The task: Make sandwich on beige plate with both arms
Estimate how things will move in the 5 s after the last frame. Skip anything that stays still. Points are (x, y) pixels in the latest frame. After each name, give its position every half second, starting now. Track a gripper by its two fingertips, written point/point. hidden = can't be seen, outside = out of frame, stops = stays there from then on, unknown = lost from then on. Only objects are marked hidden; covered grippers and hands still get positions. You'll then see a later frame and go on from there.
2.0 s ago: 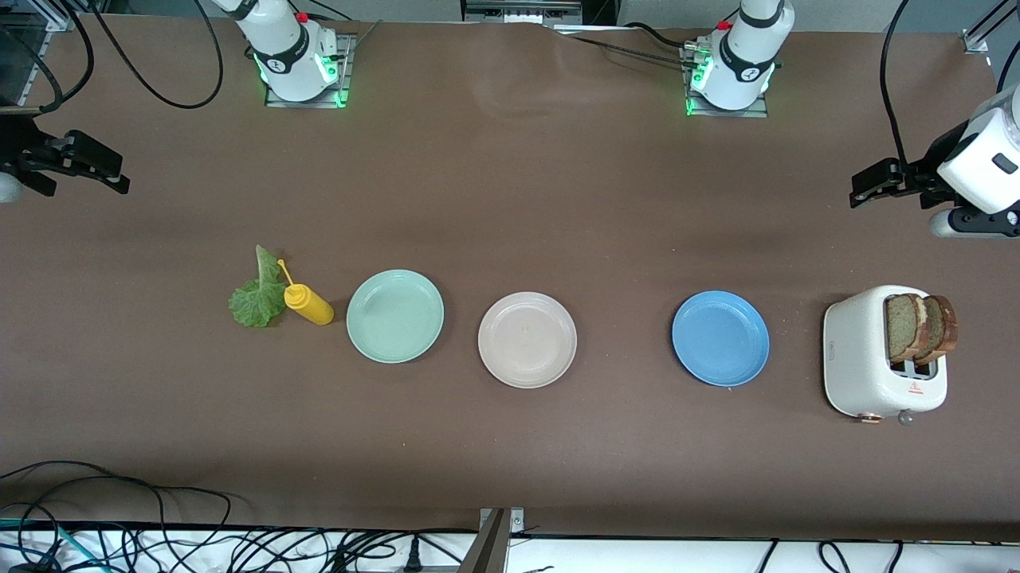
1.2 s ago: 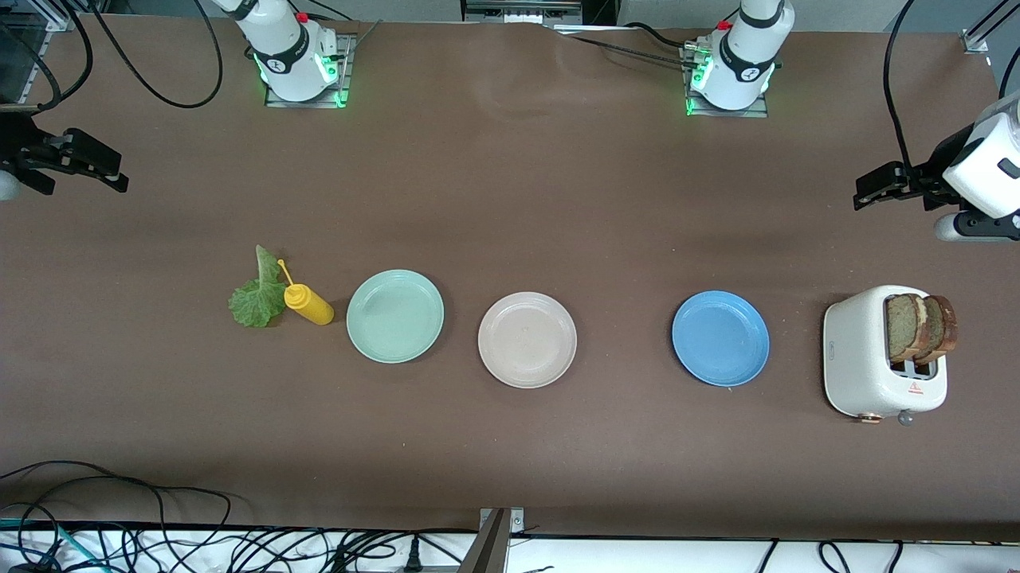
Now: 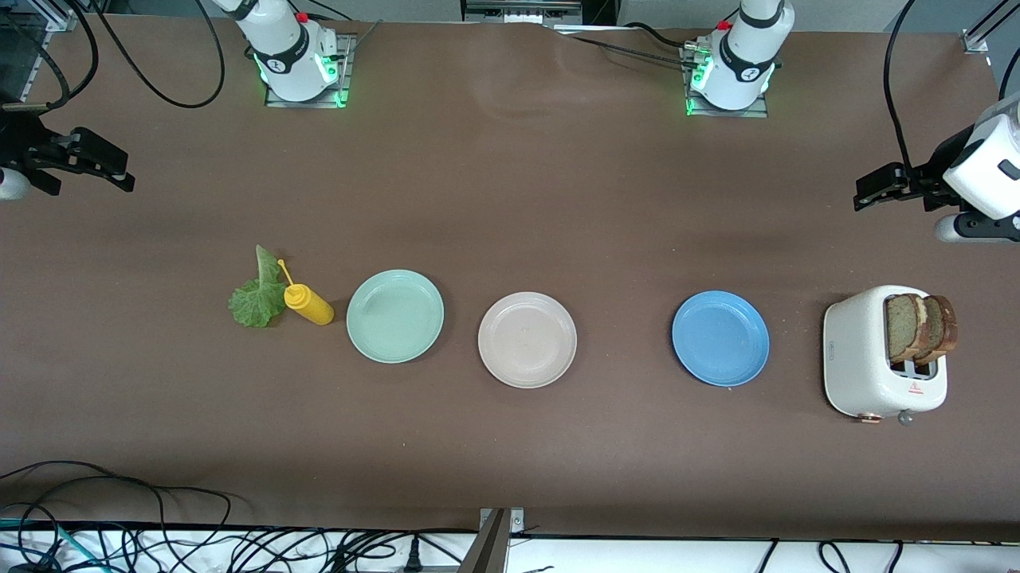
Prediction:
robot's left gripper: (858, 204)/(922, 204) (857, 204)/(922, 205) (855, 205)/(919, 206) (854, 205)/(918, 206) (851, 208)/(915, 209) (856, 211)/(919, 211) (865, 221)/(929, 221) stops

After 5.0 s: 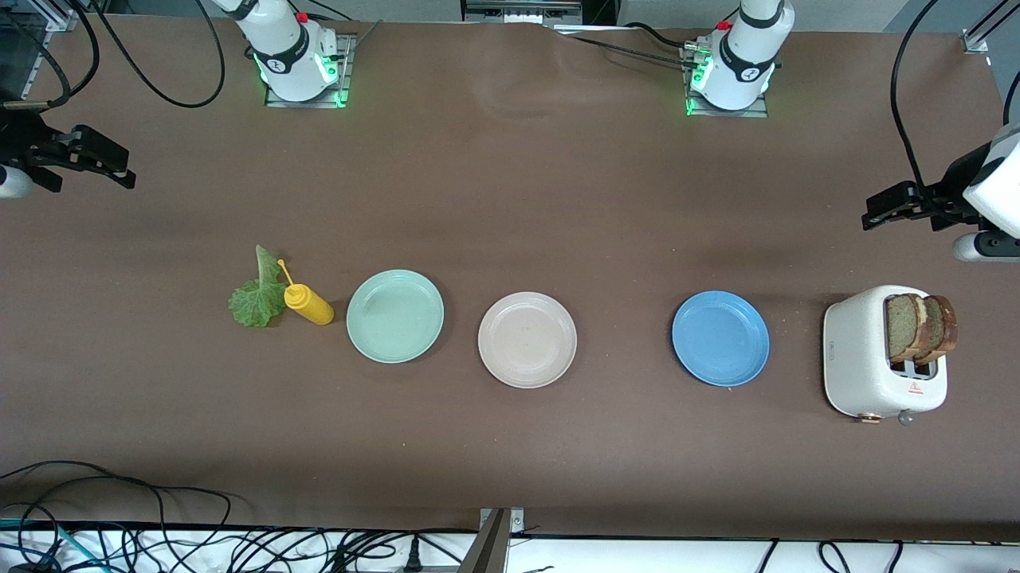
robot's left gripper: (866, 223)/(929, 224) (863, 222)/(927, 223) (863, 221)/(927, 222) (863, 221)/(927, 222) (863, 221)/(927, 222) (863, 221)/(927, 222) (863, 221)/(927, 222) (863, 221)/(927, 222) (864, 221)/(928, 222) (869, 227)/(932, 230) (875, 262)/(935, 269)

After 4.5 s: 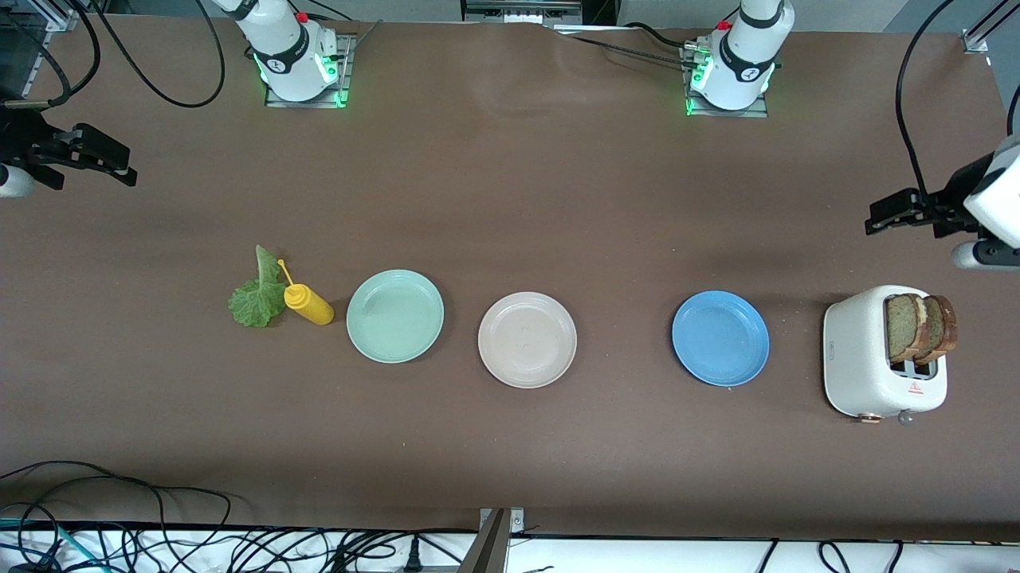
robot's left gripper: (869, 229)/(932, 232) (876, 264)/(935, 271) (890, 298)/(947, 306) (891, 311)/(948, 319) (886, 319)/(942, 327) (879, 324)/(934, 332) (877, 328)/(930, 335) (882, 331)/(913, 335) (894, 333)/(904, 334) (895, 333)/(901, 333) (908, 332)/(914, 333)

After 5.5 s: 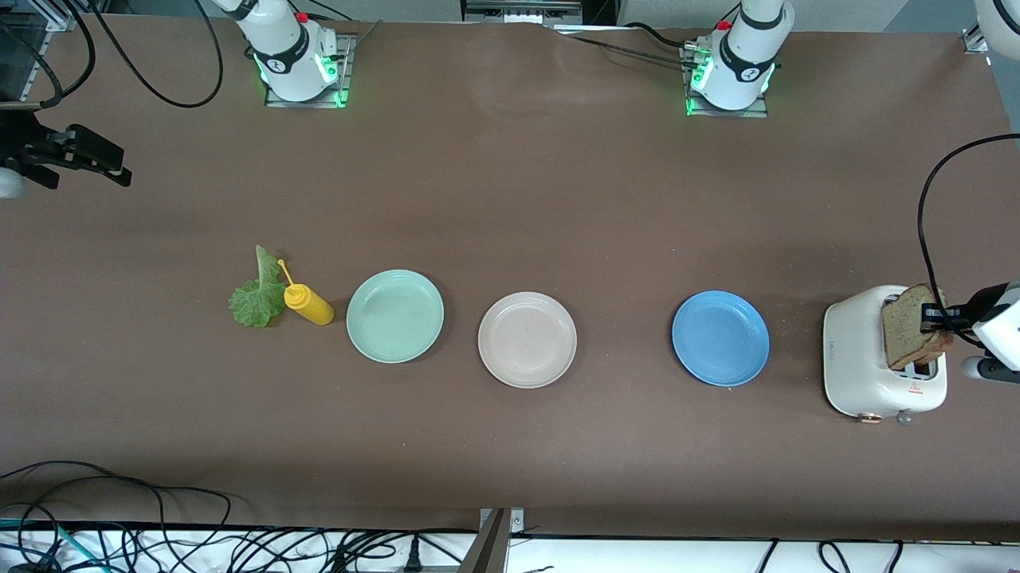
light brown bread slice: (912, 326) (901, 320) (856, 317) (798, 312) (733, 319) (669, 330) (610, 324) (549, 332) (535, 339) stops
robot's left gripper: (923, 326)/(929, 327) (915, 320)/(921, 321) (870, 318)/(876, 318) (813, 314)/(818, 314) (748, 322)/(752, 322) (681, 336)/(684, 335) (625, 328)/(628, 327) (562, 335)/(565, 333) (549, 342)/(551, 341) (538, 341)/(540, 340) (546, 342)/(550, 340)

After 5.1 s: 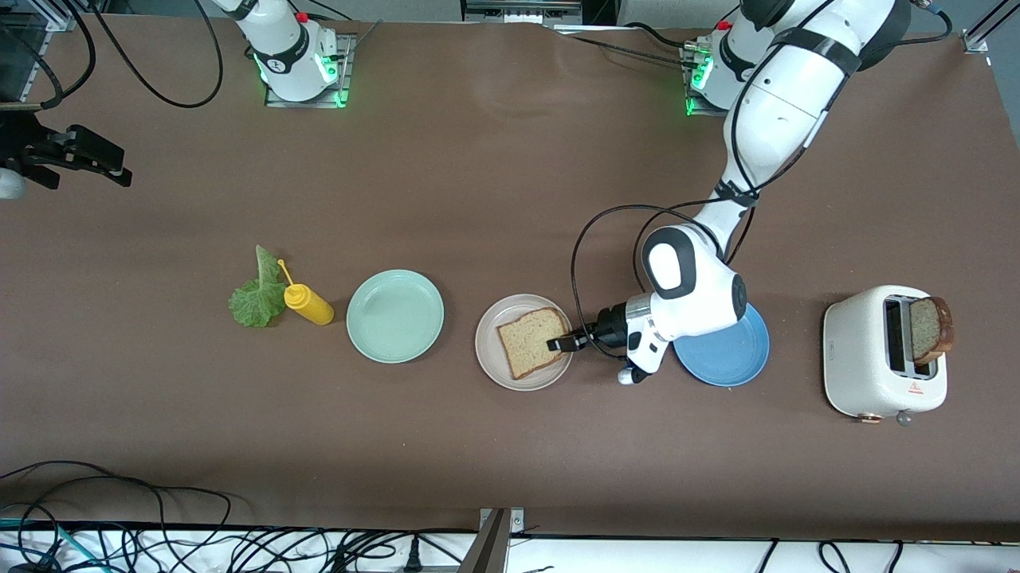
green lettuce leaf: (260, 294) (260, 294) (260, 294) (260, 294) (260, 294) (260, 294) (260, 294) (260, 294) (258, 295) (242, 301) (220, 312)
robot's left gripper: (548, 345)/(555, 341) (555, 355)/(578, 342) (571, 364)/(595, 352) (597, 369)/(626, 360) (634, 354)/(669, 347) (684, 340)/(726, 336) (734, 327)/(783, 324) (768, 312)/(822, 309) (783, 297)/(841, 295) (796, 285)/(856, 286) (809, 284)/(869, 288)
robot's right gripper: (59, 182)/(126, 180) (59, 182)/(126, 180) (60, 182)/(127, 180) (71, 194)/(136, 192) (100, 240)/(158, 238) (150, 261)/(200, 259) (205, 273)/(248, 273) (228, 267)/(268, 269) (247, 268)/(267, 268) (245, 273)/(246, 273) (196, 278)/(198, 278)

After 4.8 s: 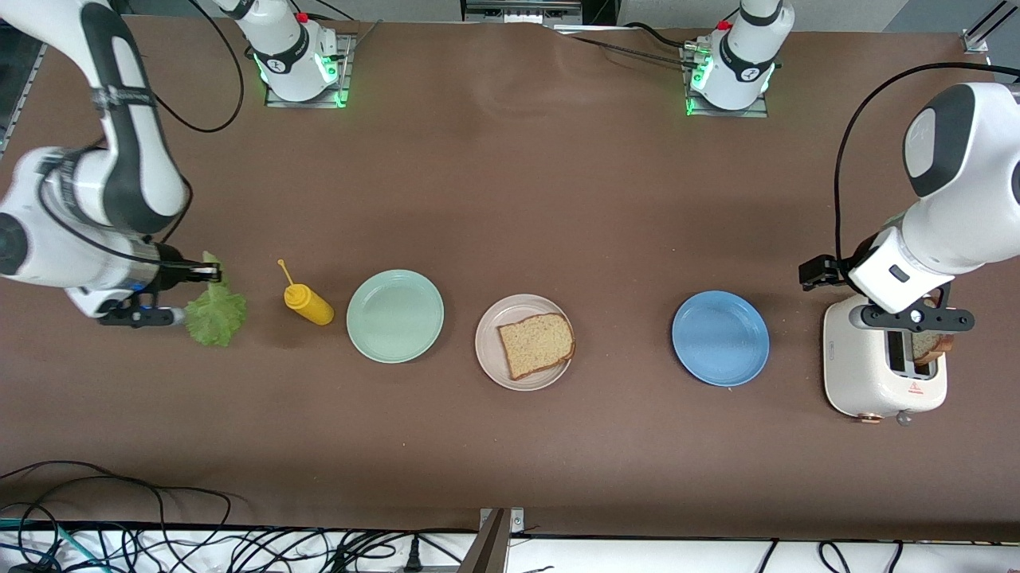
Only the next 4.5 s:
green lettuce leaf: (215, 309) (230, 317) (333, 317) (390, 319) (434, 323) (478, 326) (494, 332) (506, 338) (518, 340) (530, 342)
robot's right gripper: (214, 276)/(215, 276) (217, 283)/(219, 283) (349, 285)/(351, 286) (453, 306)/(454, 307) (483, 311)/(483, 313) (508, 321)/(508, 322) (527, 323)/(527, 324) (533, 329)/(533, 337) (530, 316)/(528, 352) (491, 317)/(500, 356)

